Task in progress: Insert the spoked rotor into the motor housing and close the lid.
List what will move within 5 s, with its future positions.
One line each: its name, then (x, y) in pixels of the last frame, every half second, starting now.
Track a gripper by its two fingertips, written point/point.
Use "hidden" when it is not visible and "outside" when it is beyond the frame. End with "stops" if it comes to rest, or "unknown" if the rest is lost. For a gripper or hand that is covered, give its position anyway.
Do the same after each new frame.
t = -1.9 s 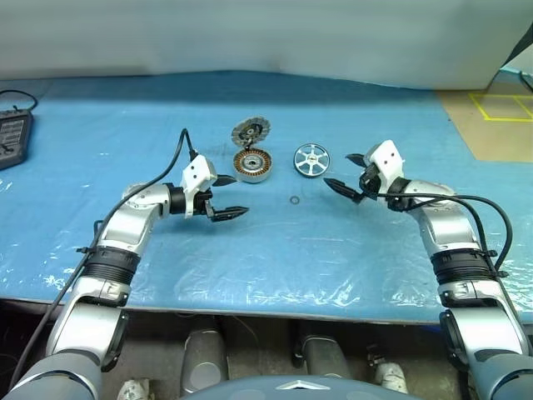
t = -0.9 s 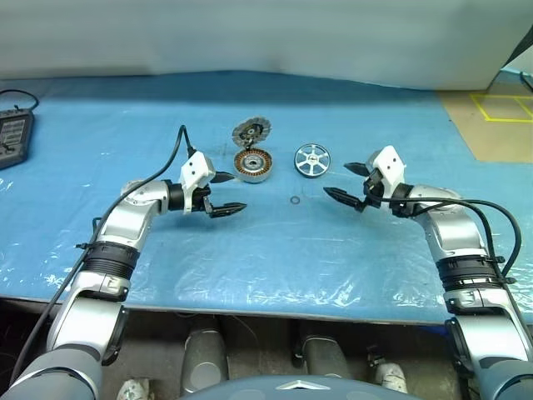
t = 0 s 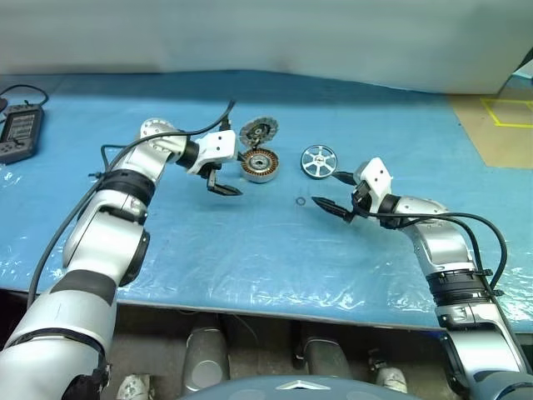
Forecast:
motor housing with copper coils: (260, 165) (261, 165) (262, 166) (262, 166) (263, 166) (263, 166) (263, 167) (258, 174) (252, 182) (250, 202) (255, 224)
round toothed motor lid: (259, 132) (261, 132) (262, 132) (263, 132) (264, 132) (264, 132) (263, 134) (256, 140) (253, 148) (256, 164) (262, 182)
left gripper: (246, 160)/(242, 193) (249, 163)/(238, 193) (248, 162)/(235, 188) (258, 162)/(246, 187) (261, 164)/(250, 190) (263, 166)/(251, 192) (262, 168)/(252, 185) (256, 174)/(247, 187) (249, 181)/(238, 194) (247, 199)/(233, 211) (251, 219)/(236, 232)
right gripper: (331, 173)/(311, 198) (336, 176)/(314, 198) (346, 173)/(325, 197) (346, 173)/(324, 198) (351, 174)/(328, 198) (356, 173)/(332, 198) (360, 172)/(334, 196) (359, 169)/(333, 192) (355, 164)/(331, 188) (354, 160)/(329, 184) (351, 159)/(327, 182)

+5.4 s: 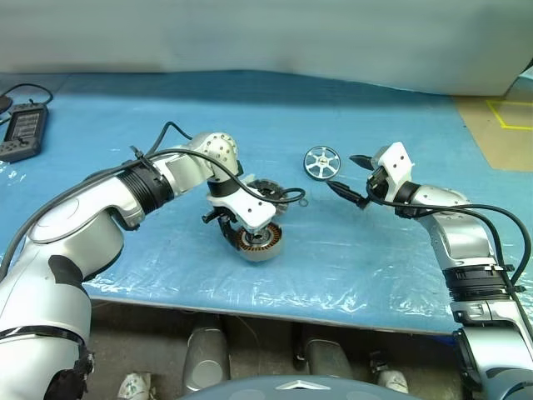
motor housing with copper coils: (259, 241) (269, 235) (269, 237) (267, 238) stops
round toothed motor lid: (267, 197) (281, 193) (284, 202) (283, 205) stops
small metal washer: (303, 202) (303, 202) hidden hidden hidden hidden hidden hidden (300, 200) (312, 202) (323, 205)
left gripper: (254, 236)/(238, 249) (264, 230)/(245, 240) (234, 234)/(213, 254) (244, 221)/(235, 246) (247, 226)/(248, 251) (237, 237)/(241, 261) stops
right gripper: (349, 157)/(326, 181) (349, 155)/(326, 181) (346, 159)/(323, 183) (337, 174)/(314, 196) (320, 189)/(301, 211) (308, 193)/(292, 214) (301, 193)/(291, 209) (294, 193)/(291, 203) (297, 194)/(295, 202) (314, 198)/(308, 205) (325, 201)/(320, 209)

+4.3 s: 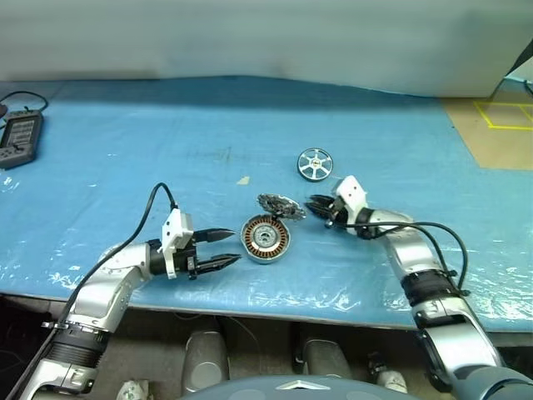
round toothed motor lid: (281, 207) (281, 207) (279, 208) (279, 208) (279, 208) (278, 208) (277, 207) (274, 206) (274, 198) (275, 205) (274, 202)
small metal washer: (307, 201) (318, 204) (326, 213) (313, 239) (277, 233) (259, 231) (254, 233) (257, 233) (267, 231) stops
right gripper: (310, 197)/(304, 204) (320, 199)/(315, 207) (327, 208)/(323, 217) (312, 233)/(310, 245) (277, 227)/(275, 239) (259, 225)/(256, 236) (254, 227)/(251, 236) (254, 226)/(250, 239) (256, 218)/(246, 248) (257, 217)/(249, 246) (258, 221)/(254, 237)

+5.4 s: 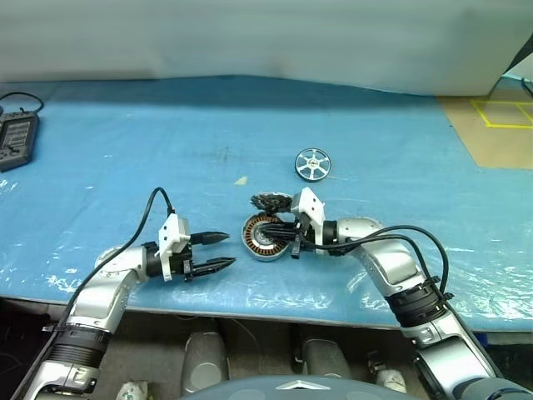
right gripper: (258, 227)/(260, 233) (257, 230)/(259, 234) (263, 230)/(264, 235) (269, 231)/(269, 235) (267, 231)/(267, 235) (266, 231)/(266, 235) (268, 230)/(269, 235) (269, 229)/(270, 234) (267, 230)/(268, 235) (263, 231)/(264, 236) (258, 232)/(260, 237)

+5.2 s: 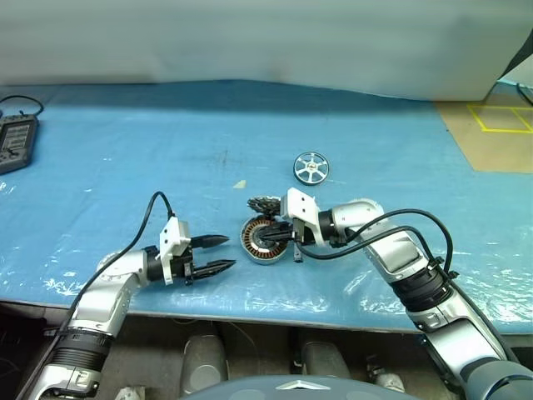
right gripper: (257, 233)/(258, 238) (258, 237)/(259, 242) (259, 236)/(261, 241) (259, 234)/(261, 238) (259, 235)/(261, 240) (260, 237)/(261, 241) (260, 236)/(262, 240) (260, 236)/(262, 240) (261, 235)/(262, 239) (264, 230)/(266, 235) (309, 203)/(307, 211)

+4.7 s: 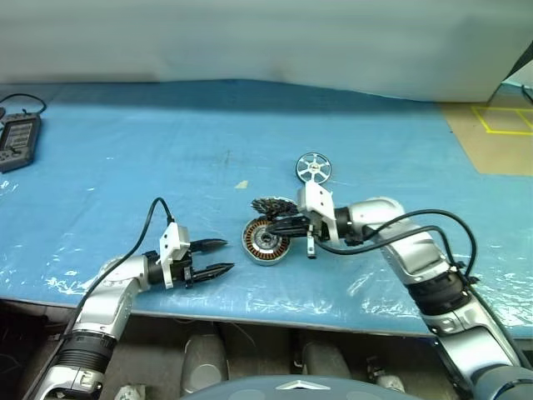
silver spoked rotor: (313, 169) (306, 168) (308, 168) (308, 169) (313, 176) (325, 207) (294, 232) (274, 229) (272, 230) (269, 231) (264, 236)
right gripper: (266, 227)/(267, 232) (337, 187)/(333, 197) (324, 169)/(319, 179) (320, 168)/(316, 175) (323, 178)/(320, 182) (335, 211)/(333, 216) (304, 233)/(303, 239) (285, 231)/(284, 237) (282, 232)/(281, 238) (279, 232)/(278, 238) (278, 229)/(276, 240)

